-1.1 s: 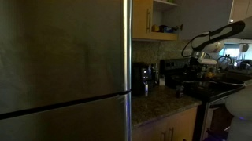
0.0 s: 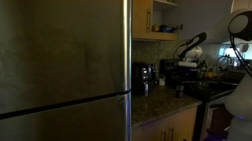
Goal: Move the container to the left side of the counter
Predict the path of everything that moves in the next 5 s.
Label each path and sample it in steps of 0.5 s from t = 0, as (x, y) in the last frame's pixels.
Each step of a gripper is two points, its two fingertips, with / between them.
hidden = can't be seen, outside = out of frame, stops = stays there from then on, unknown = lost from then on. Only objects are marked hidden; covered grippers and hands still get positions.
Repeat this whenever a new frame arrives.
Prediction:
small dark spice jar: (180, 92) (180, 92) (180, 92) (178, 91) (167, 86) (163, 89) (150, 95) (143, 101) hidden hidden hidden
robot gripper: (182, 81)/(189, 82) (179, 85)/(186, 85) (176, 87)/(184, 88) (176, 87)/(181, 87) (166, 82)/(171, 83) (162, 84)/(167, 86) (149, 90)/(155, 91) (141, 95)/(147, 96) (135, 99)/(141, 100) (125, 102)/(131, 103) (122, 104)/(128, 104)

